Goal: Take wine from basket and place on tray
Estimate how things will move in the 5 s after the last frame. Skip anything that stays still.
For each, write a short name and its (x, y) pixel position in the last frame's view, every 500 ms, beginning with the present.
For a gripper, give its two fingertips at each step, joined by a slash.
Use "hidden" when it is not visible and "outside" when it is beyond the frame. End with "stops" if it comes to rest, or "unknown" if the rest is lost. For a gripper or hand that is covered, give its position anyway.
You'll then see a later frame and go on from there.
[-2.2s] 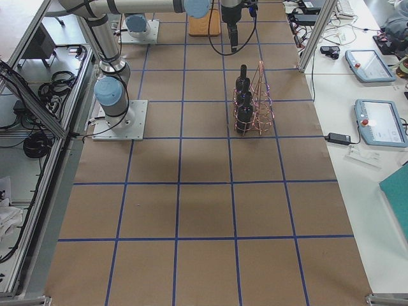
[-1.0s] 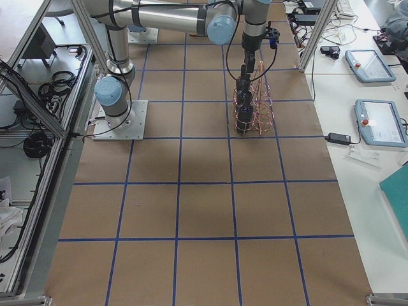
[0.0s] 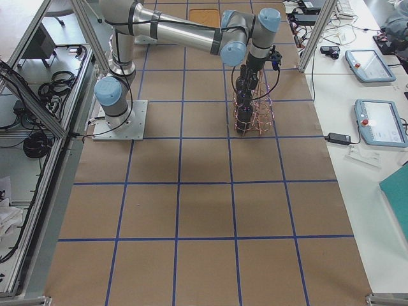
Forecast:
dark wine bottle: (244, 100) (244, 99) (242, 95) (237, 84) (232, 74) (225, 64) (211, 58) (204, 50) (199, 42) (197, 36) (196, 32)
robot's right gripper: (247, 80)/(249, 92) (246, 83)/(247, 91) (248, 80)/(248, 85) (248, 72)/(248, 77) (247, 56)/(247, 61) (225, 43)/(225, 48) (213, 39)/(213, 43) (206, 33)/(205, 36) (199, 25)/(198, 28) (197, 19)/(196, 22) (196, 17)/(195, 20)

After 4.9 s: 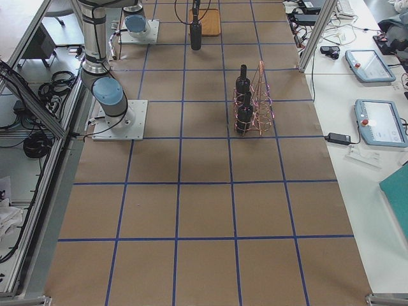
robot's left gripper: outside outside outside outside outside outside/(227, 5) outside/(225, 1) outside/(219, 2) outside/(212, 4) (202, 2)/(203, 10) (201, 7)/(200, 15)
robot's right gripper: (196, 17)/(195, 20) (196, 15)/(195, 21) (198, 10)/(197, 19) (207, 14)/(209, 25) (214, 23)/(215, 35) (210, 29)/(212, 40) (215, 28)/(216, 39) (218, 26)/(219, 38) stops

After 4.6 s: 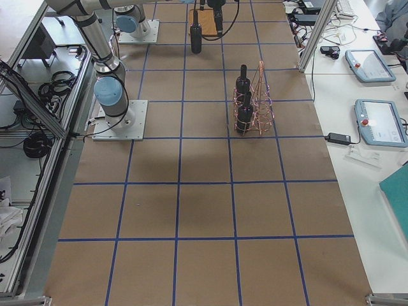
robot's left gripper: (201, 3)/(201, 11) (201, 9)/(200, 17) (200, 14)/(199, 22) (200, 16)/(199, 22) (201, 15)/(200, 21) (201, 17)/(200, 21) (200, 17)/(199, 20) (198, 13)/(198, 20) (196, 15)/(196, 20) (198, 17)/(198, 21) (197, 19)/(197, 19)

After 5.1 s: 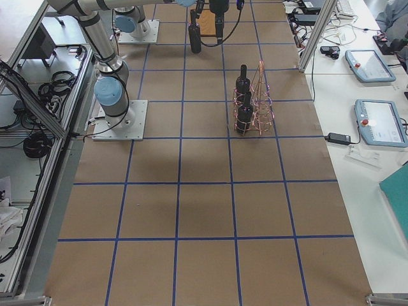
dark wine bottle: (194, 34) (196, 34) (196, 34) (196, 34) (196, 34) (196, 34) (198, 30) (205, 15) (205, 6) stops
robot's left gripper: (197, 19)/(197, 19) (199, 17)/(198, 20) (199, 12)/(198, 20) (197, 12)/(196, 20) (197, 15)/(196, 20) (196, 17)/(196, 20) (198, 13)/(198, 16) outside outside outside outside

